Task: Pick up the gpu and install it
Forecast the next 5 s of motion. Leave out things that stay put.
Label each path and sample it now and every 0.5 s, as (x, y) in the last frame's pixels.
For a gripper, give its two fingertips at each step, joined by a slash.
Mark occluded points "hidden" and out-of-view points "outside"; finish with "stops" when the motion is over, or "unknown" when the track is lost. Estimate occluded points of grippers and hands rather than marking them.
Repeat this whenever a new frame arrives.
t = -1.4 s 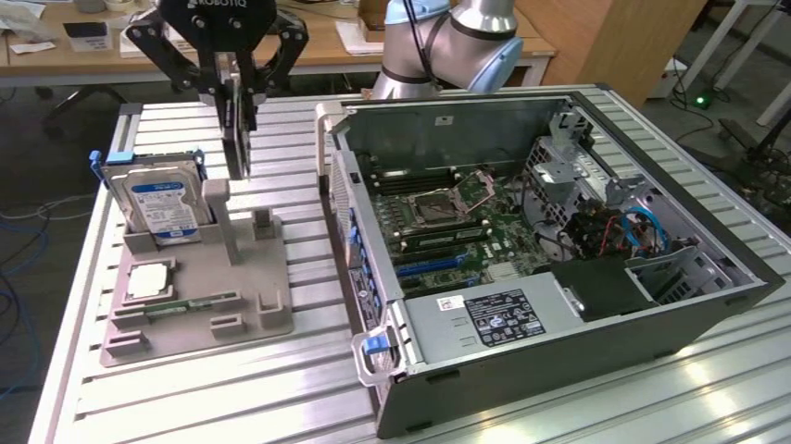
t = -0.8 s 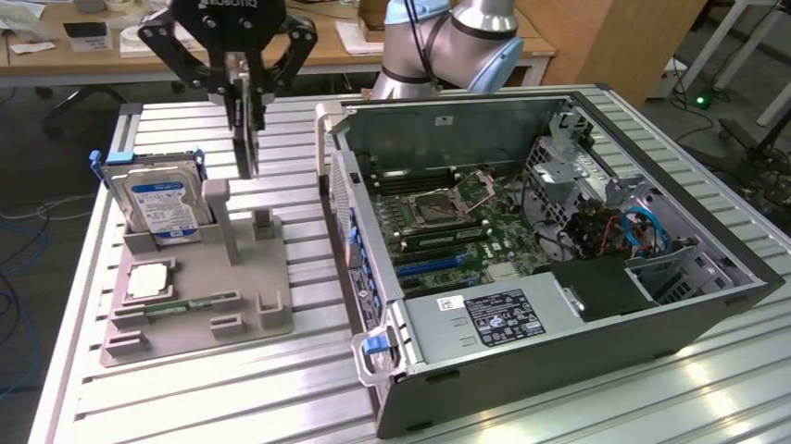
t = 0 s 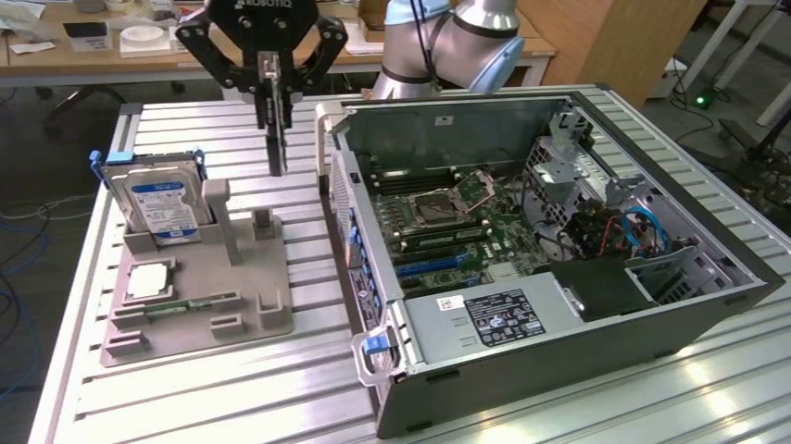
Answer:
graphics card: (274, 122) (289, 123) (304, 124) (318, 125) (332, 126) (347, 127) (363, 126) (378, 126) (382, 126) (393, 126) (410, 126)
gripper: (283, 123)/(264, 124) (292, 126)/(273, 127) (307, 128)/(288, 129) (330, 127)/(311, 127) (342, 127)/(323, 128) (352, 127)/(334, 128) (364, 127)/(346, 129) (379, 128)/(362, 129) (382, 128)/(365, 129) (388, 127)/(371, 128) (407, 126)/(391, 128)

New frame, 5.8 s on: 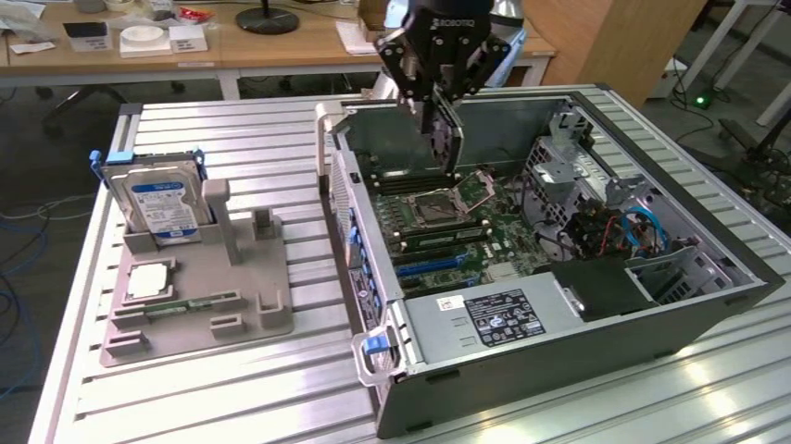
graphics card: (442, 127) (461, 131) (480, 133) (501, 134) (514, 135) stops
gripper: (437, 127)/(421, 128) (454, 130)/(439, 131) (471, 133)/(457, 135) (493, 136)/(479, 137) (511, 136)/(498, 138) (519, 137)/(505, 138) stops

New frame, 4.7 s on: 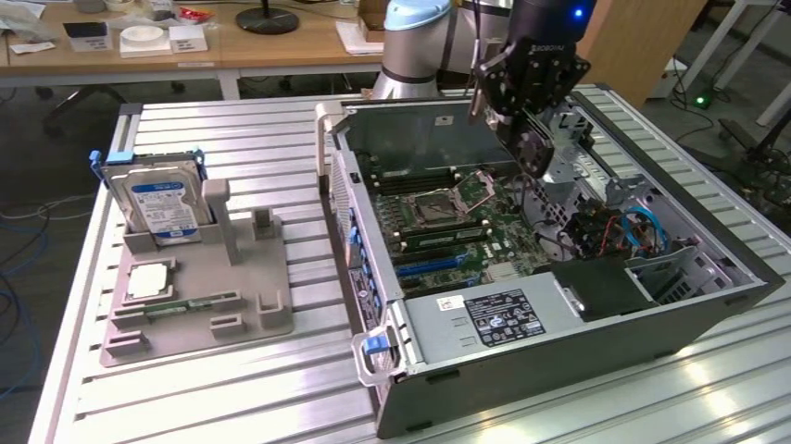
graphics card: (520, 134) (520, 134) (519, 133) (518, 131) (517, 130) (515, 128) (513, 127) (511, 125) stops

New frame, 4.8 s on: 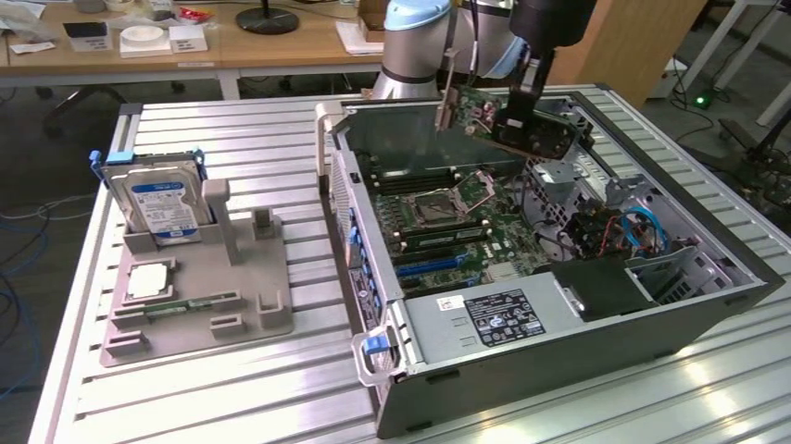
graphics card: (507, 125) (505, 124) (504, 124) (503, 123) (502, 123) (501, 123) (500, 124) (497, 129) (492, 138) (481, 150) (470, 159)
gripper: (513, 130)/(510, 138) (511, 130)/(510, 138) (510, 130)/(510, 138) (509, 129)/(510, 138) (508, 129)/(510, 138) (507, 129)/(510, 138) (505, 129)/(510, 138) (504, 133)/(509, 142) (499, 140)/(504, 149) (488, 152)/(493, 161) (473, 160)/(478, 170)

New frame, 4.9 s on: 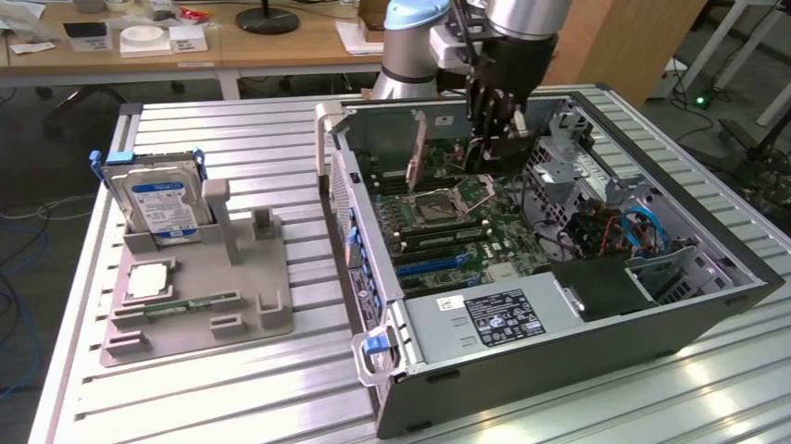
graphics card: (471, 158) (465, 162) (463, 169) (466, 178) (465, 185) (465, 194) (465, 202) (462, 208) (459, 213) (456, 219) (454, 224)
gripper: (478, 158)/(483, 167) (467, 163)/(472, 173) (468, 171)/(473, 180) (470, 180)/(475, 190) (471, 187)/(476, 197) (469, 194)/(474, 204) (472, 203)/(477, 213) (464, 208)/(469, 218) (458, 212)/(463, 223) (461, 221)/(466, 232) (460, 226)/(465, 237)

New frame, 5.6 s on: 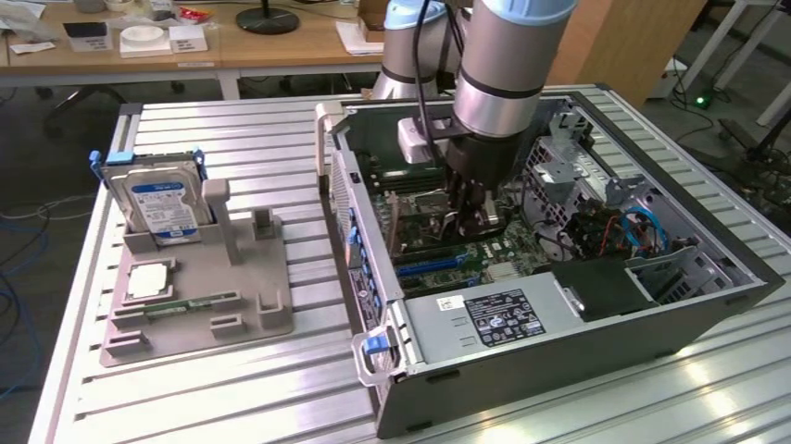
graphics card: (449, 228) (446, 232) (442, 236) (438, 239) (434, 242) stops
gripper: (454, 229)/(458, 239) (450, 233)/(455, 243) (448, 237)/(452, 248) (442, 242)/(446, 253) (439, 245)/(443, 256) stops

